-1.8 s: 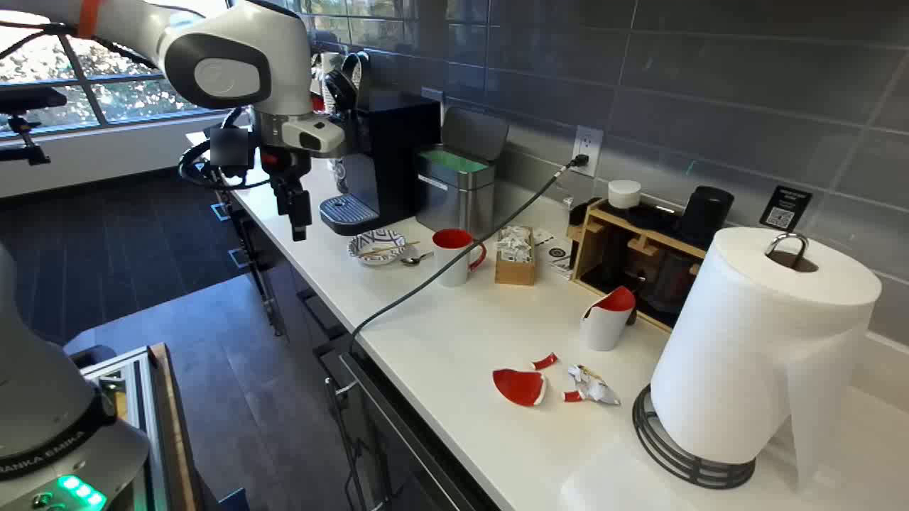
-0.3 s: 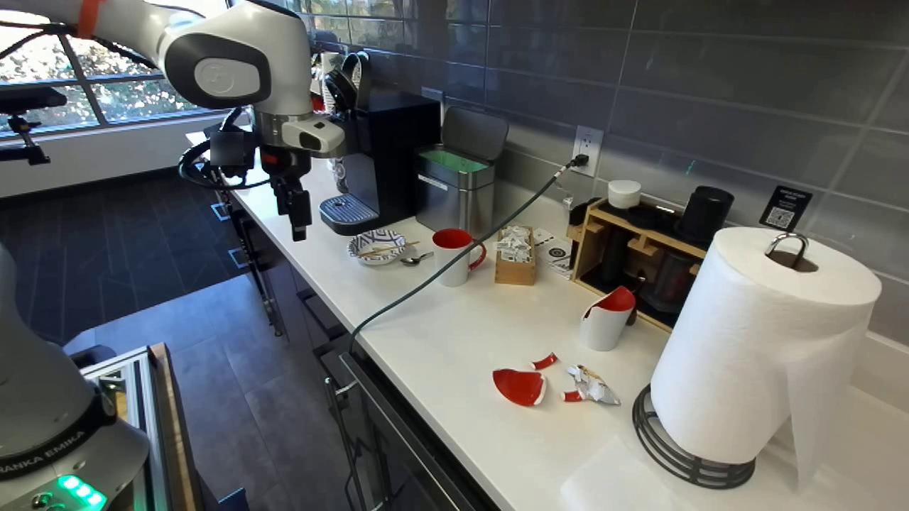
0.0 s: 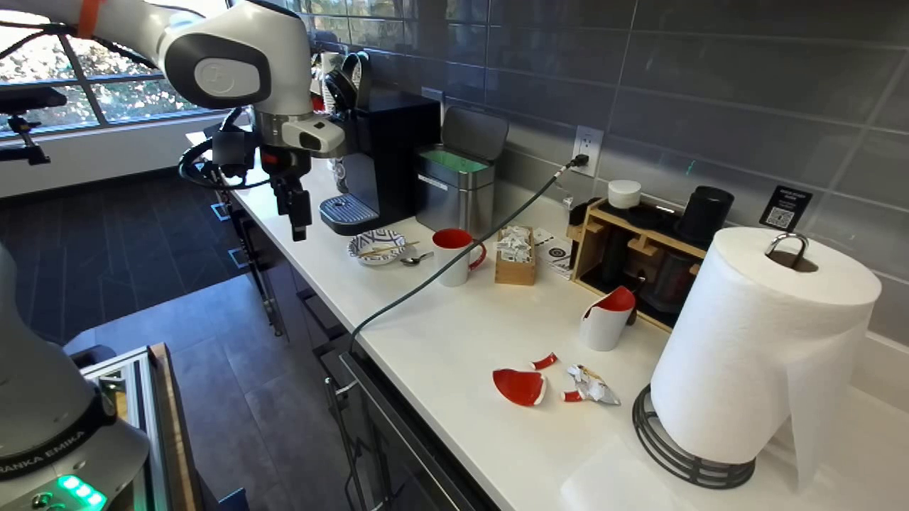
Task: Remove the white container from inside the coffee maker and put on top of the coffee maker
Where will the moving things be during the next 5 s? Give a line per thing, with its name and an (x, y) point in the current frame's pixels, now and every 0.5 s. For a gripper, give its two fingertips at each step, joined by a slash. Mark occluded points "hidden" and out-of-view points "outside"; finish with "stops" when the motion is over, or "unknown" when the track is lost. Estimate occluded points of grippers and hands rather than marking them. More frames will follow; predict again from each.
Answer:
gripper: (300, 240)/(286, 216) (300, 240)/(286, 216) (301, 239)/(286, 216) (274, 173)/(269, 151) (257, 108)/(242, 100) (272, 103)/(255, 100) (282, 98)/(263, 93) (295, 96)/(276, 93) (295, 109)/(278, 106) (300, 112)/(283, 108) (316, 120)/(301, 112)

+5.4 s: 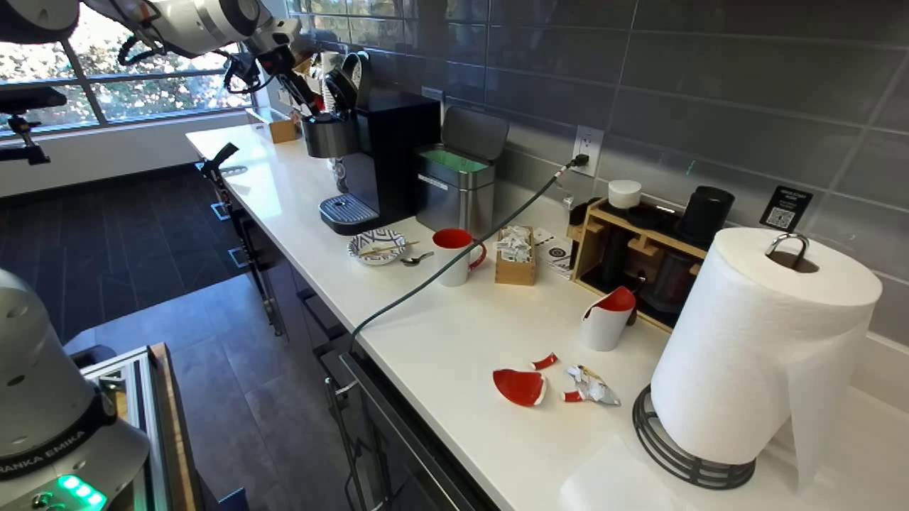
white coffee pod: hidden hidden hidden hidden hidden hidden hidden (334, 105) (346, 90) (354, 80) (365, 83)
gripper: (318, 112)/(303, 103) (319, 112)/(304, 104) (325, 113)/(311, 106) (333, 120)/(323, 115) (335, 117)/(327, 112) (329, 104)/(321, 100) (318, 95)/(310, 91) (346, 99)/(341, 94) (355, 82)/(350, 75) (361, 65)/(351, 63) (378, 75)/(366, 75)

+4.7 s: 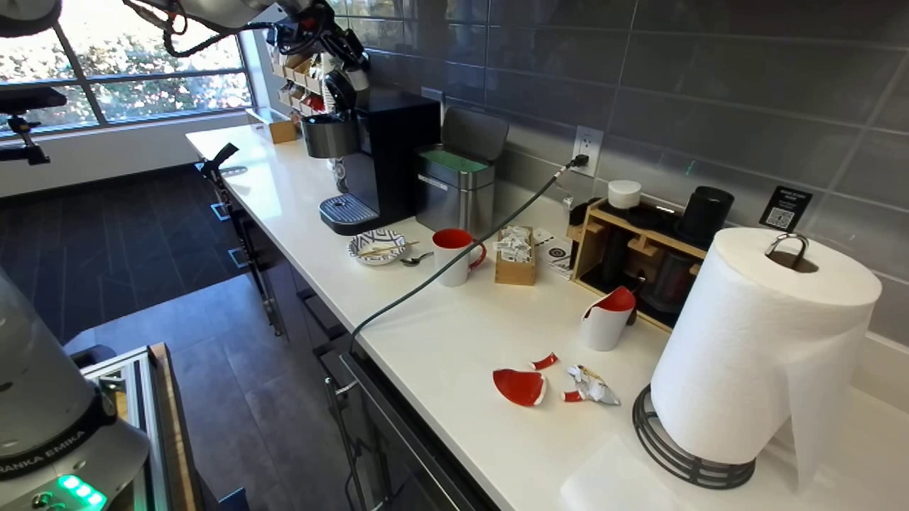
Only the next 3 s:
white coffee pod: (359, 80) (369, 87) (375, 93) stops
gripper: (369, 68)/(357, 67) (382, 80)/(370, 79) (386, 81)/(375, 80) (388, 84)/(373, 83) (388, 80)/(369, 77) (371, 74)/(357, 67) (332, 75)/(318, 64)

